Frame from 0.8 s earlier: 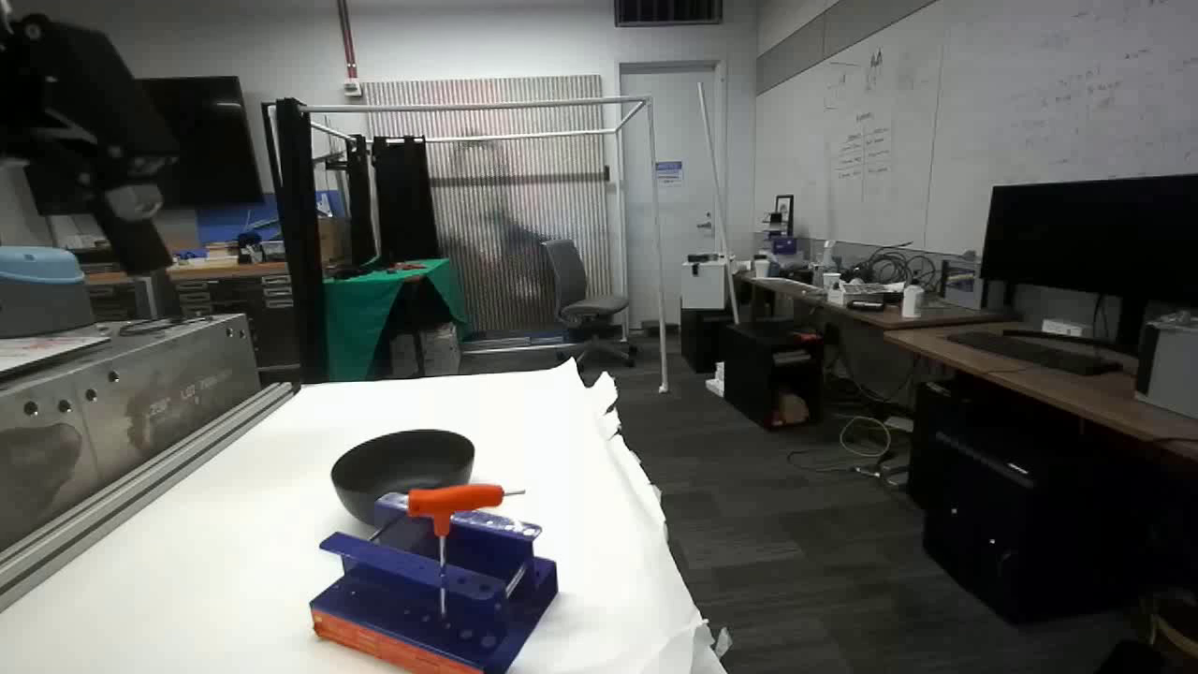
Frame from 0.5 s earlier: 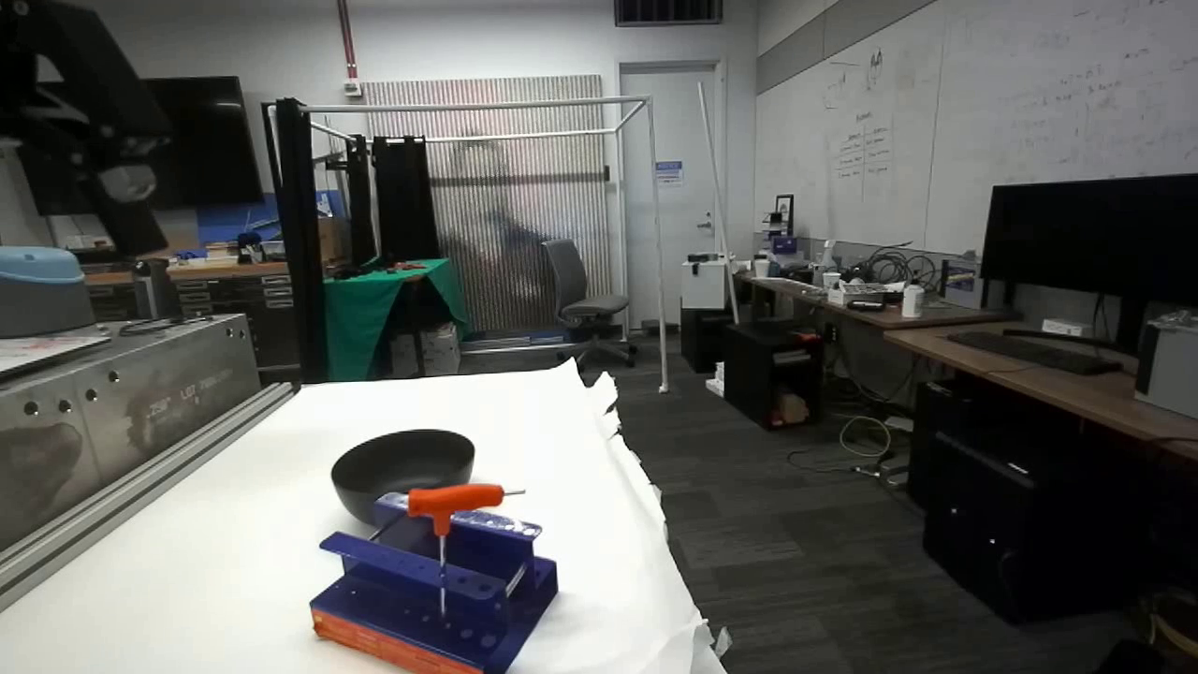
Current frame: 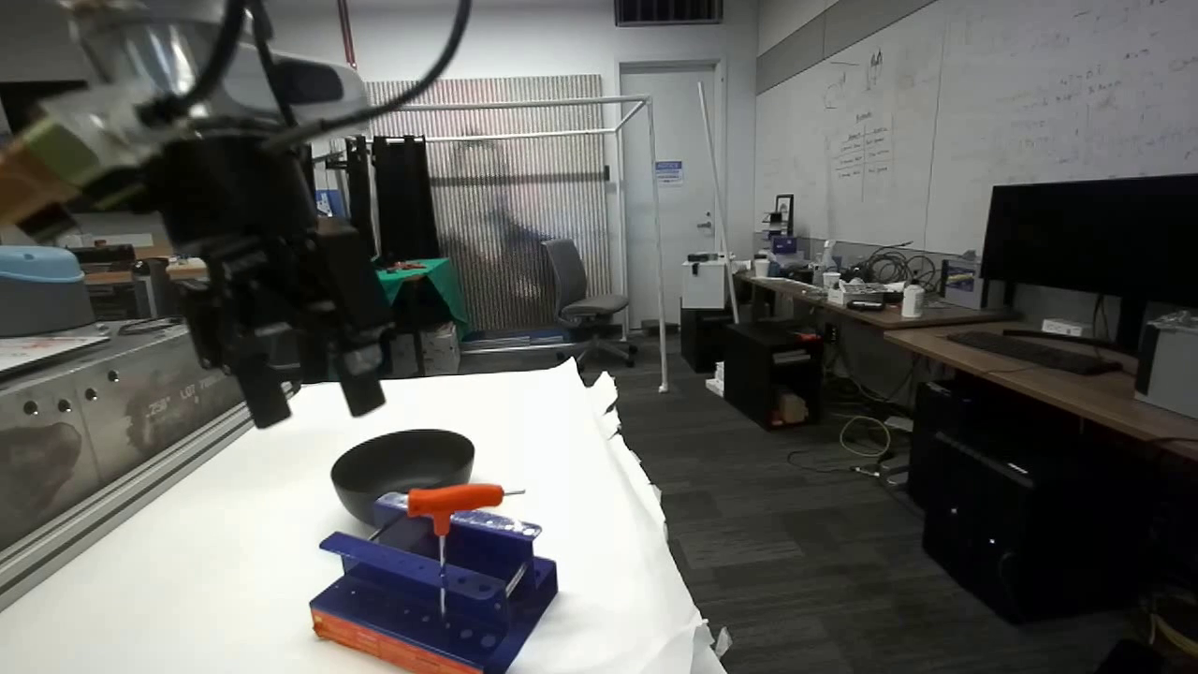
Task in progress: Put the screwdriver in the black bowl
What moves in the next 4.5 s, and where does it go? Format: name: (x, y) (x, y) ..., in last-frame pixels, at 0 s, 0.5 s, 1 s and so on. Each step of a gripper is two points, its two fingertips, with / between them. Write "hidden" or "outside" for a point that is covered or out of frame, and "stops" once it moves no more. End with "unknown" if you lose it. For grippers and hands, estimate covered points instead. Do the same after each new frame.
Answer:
orange T-handle screwdriver: (451, 520) (451, 520) (449, 520) (441, 464) (432, 344) (398, 323) (355, 378) (376, 421) (407, 452) (410, 475)
gripper: (363, 406)/(274, 419) (448, 507)/(392, 484) (454, 526)/(429, 507) (440, 486)/(430, 479) (426, 317)/(415, 314) (415, 296)/(405, 287) (347, 378)/(338, 368) (383, 425)/(374, 414) (406, 449)/(395, 436) (430, 471)/(393, 431)

